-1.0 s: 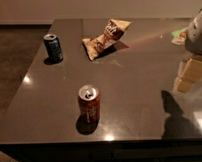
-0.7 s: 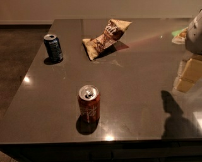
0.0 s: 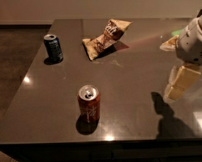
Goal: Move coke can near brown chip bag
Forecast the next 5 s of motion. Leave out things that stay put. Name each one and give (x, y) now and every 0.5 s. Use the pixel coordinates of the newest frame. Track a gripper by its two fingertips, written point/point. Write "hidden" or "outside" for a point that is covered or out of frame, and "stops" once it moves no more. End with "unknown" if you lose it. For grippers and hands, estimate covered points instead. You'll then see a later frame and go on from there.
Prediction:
red coke can: (89, 104) (89, 104) (89, 104) (89, 104) (89, 104) (89, 104) (89, 104) (91, 98) (93, 90) (96, 78) (97, 74)
robot gripper with yellow fingers: (168, 100)/(161, 47) (150, 113)/(142, 57) (130, 122)/(124, 66) (116, 125)/(115, 70) (101, 128)/(105, 73) (90, 129)/(96, 76) (81, 123)/(90, 79) (83, 107)/(91, 79) (85, 95)/(93, 73) (87, 81)/(96, 62) (88, 76)/(97, 58)

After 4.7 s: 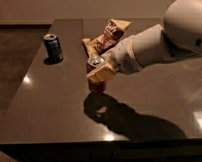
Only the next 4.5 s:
red coke can: (97, 74) (98, 73) (100, 69) (102, 62) (104, 56) (104, 53) (104, 50) (104, 49) (106, 50) (106, 50)
robot gripper with yellow fingers: (88, 77)/(97, 59) (88, 75)/(98, 58) (91, 70)/(100, 54) (94, 63)/(102, 48) (97, 56)/(104, 42) (97, 52)/(104, 40) (97, 49)/(104, 38) (97, 48)/(105, 37) (98, 49)/(107, 36) (98, 49)/(108, 35)

